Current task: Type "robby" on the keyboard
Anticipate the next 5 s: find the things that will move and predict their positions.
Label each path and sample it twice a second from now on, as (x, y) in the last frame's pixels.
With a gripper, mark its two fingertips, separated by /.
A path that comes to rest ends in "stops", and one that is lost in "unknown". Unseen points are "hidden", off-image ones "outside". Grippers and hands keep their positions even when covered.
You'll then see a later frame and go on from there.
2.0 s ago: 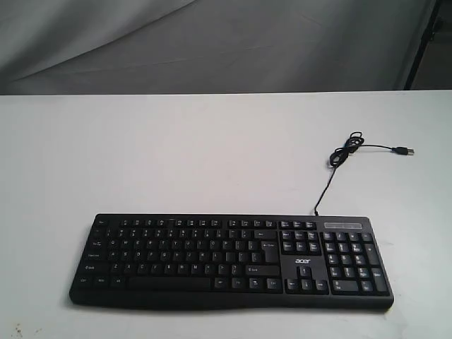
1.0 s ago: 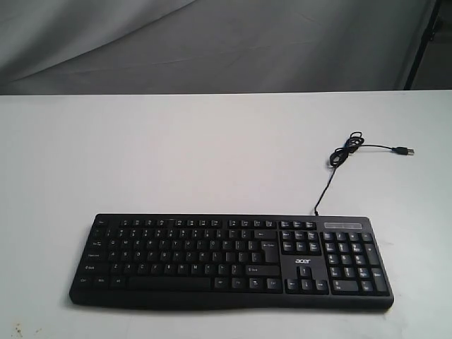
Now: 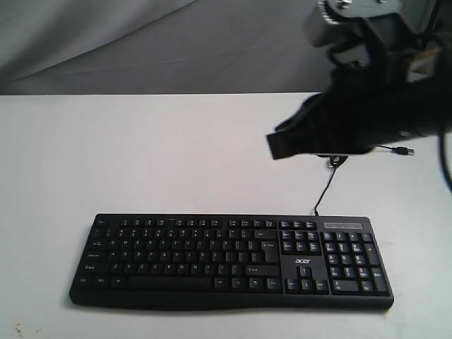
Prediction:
robot's right gripper: (279, 136)/(279, 136) (165, 192)/(165, 192) (136, 209)/(136, 209) (138, 219)/(138, 219) (144, 229)/(144, 229) (145, 236)/(145, 236) (147, 240)/(147, 240) (146, 239)/(146, 239) (203, 229)/(203, 229) (211, 242)/(211, 242) (212, 241)/(212, 241)

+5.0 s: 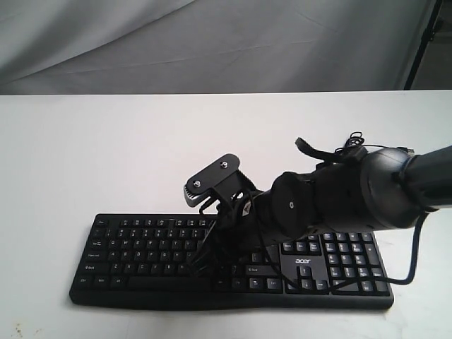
robot's right gripper: (212, 241)/(212, 241) (213, 243)/(213, 243) (188, 237)/(188, 237) (159, 262)/(159, 262) (160, 260)/(160, 260) (163, 266)/(163, 266) (164, 268)/(164, 268) (162, 263)/(162, 263) (161, 238)/(161, 238) (171, 229)/(171, 229) (174, 230)/(174, 230)

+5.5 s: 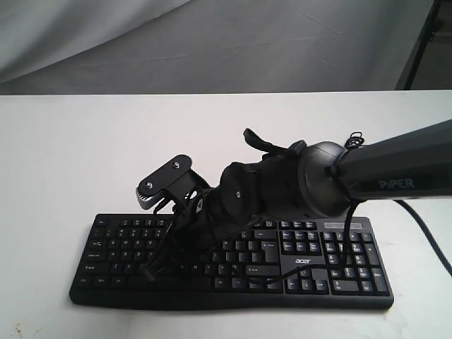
robot's right gripper: (171, 245)/(171, 245) (172, 248)/(172, 248) (169, 210)/(169, 210) (220, 189)/(220, 189) (237, 171)/(237, 171) (372, 131)/(372, 131) outside outside outside outside outside

